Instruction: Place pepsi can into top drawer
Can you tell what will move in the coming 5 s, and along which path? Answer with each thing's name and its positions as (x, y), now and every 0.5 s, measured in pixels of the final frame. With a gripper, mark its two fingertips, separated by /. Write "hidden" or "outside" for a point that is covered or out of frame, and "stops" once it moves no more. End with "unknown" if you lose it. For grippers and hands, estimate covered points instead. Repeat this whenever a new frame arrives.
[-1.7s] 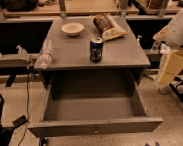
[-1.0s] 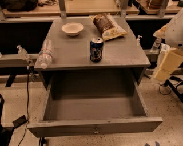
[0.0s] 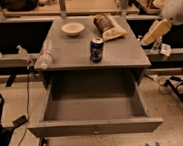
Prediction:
robot gripper: (142, 43)/(153, 3) (140, 38)/(156, 5) (140, 34)/(155, 8) (135, 31)/(147, 11) (122, 32)/(132, 12) (118, 33)/(127, 13) (115, 36)/(122, 16) (112, 41)/(116, 20) (106, 48)/(108, 25) (101, 50)/(102, 28) (95, 51)/(97, 32)

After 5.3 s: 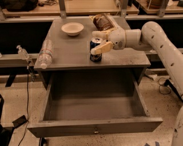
blue pepsi can: (97, 50) (96, 49) (97, 47) (112, 57) (127, 66) (126, 69) (121, 76) (117, 80) (115, 84) (113, 92) (113, 100)
robot gripper: (91, 52)/(93, 34) (89, 48)/(90, 37) (91, 45)/(91, 36) (106, 56)/(105, 45) (122, 67)/(120, 55) (120, 69)/(118, 57) (116, 78)/(114, 66) (111, 83)/(109, 71) (109, 87)/(107, 75) (107, 94)/(105, 82) (108, 103)/(106, 91)

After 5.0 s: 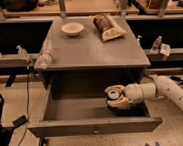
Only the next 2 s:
blue pepsi can: (113, 100) (113, 102) (113, 103) (113, 105) (115, 109)
robot gripper: (108, 103)/(106, 91) (108, 105)/(106, 93) (108, 109)/(105, 92) (110, 113)/(105, 89) (116, 117)/(109, 82)

